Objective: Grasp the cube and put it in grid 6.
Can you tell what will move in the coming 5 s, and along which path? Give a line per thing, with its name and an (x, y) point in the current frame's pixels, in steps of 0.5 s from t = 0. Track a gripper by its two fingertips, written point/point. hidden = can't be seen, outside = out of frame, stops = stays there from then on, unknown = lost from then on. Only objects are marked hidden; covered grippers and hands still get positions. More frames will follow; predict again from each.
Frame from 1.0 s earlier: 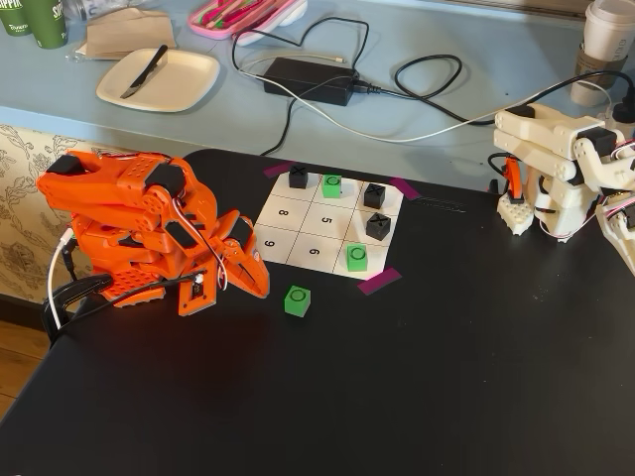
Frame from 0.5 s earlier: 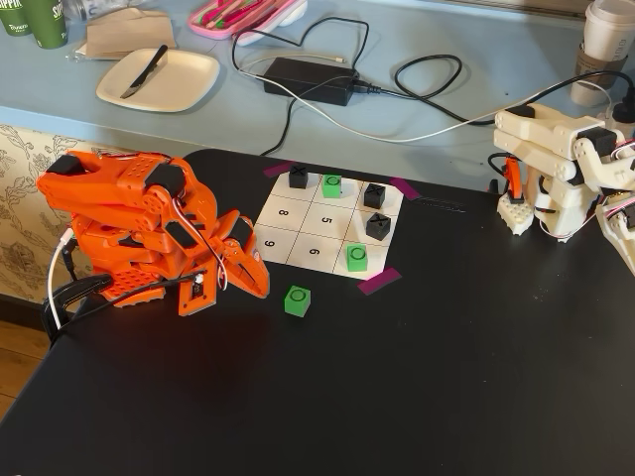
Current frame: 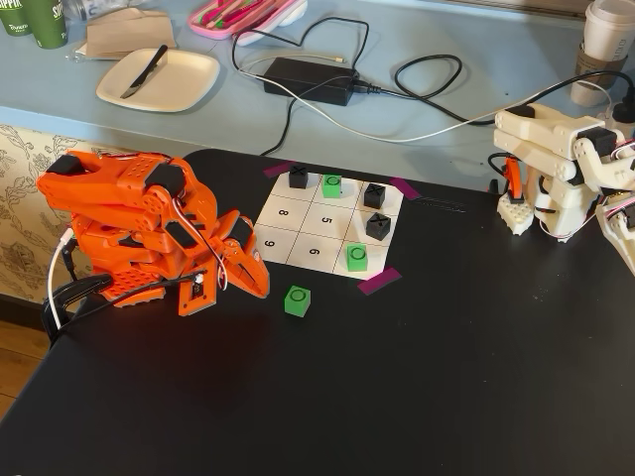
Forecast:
green cube with circle mark: (297, 301) (297, 301) (297, 301) (297, 301) (297, 301) (297, 301) (297, 301) (297, 301) (297, 301) (297, 301) (283, 298)
orange gripper: (263, 297)/(267, 295) (263, 297)/(267, 295) (264, 293)/(268, 290) (266, 281)/(271, 279) (268, 270)/(273, 267) (275, 261)/(295, 262) (283, 252)/(320, 258) (280, 265)/(313, 270) (282, 283)/(319, 285) (279, 298)/(315, 300) (272, 302)/(295, 304)

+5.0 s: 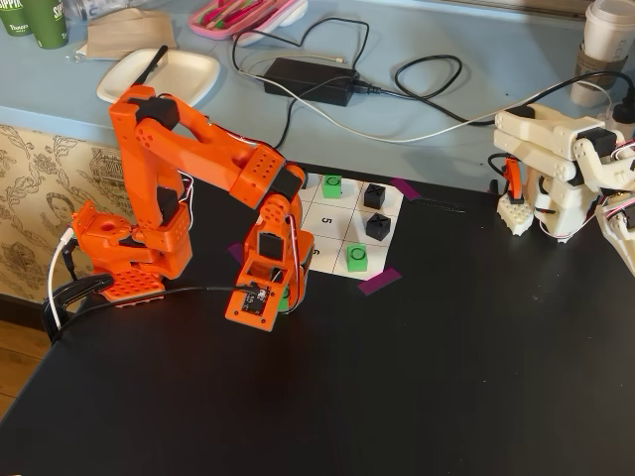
green cube with circle mark: (283, 298) (285, 294) (307, 251) (327, 204) hidden hidden hidden (309, 254) stops
orange gripper: (272, 302)/(295, 304) (274, 299)/(297, 302) (296, 257)/(320, 258) (317, 211)/(339, 206) (310, 215)/(331, 211) (299, 229)/(320, 226) (298, 241)/(321, 238) (298, 252)/(321, 249) (298, 248)/(326, 242) (296, 235)/(325, 224) (278, 258)/(303, 247)

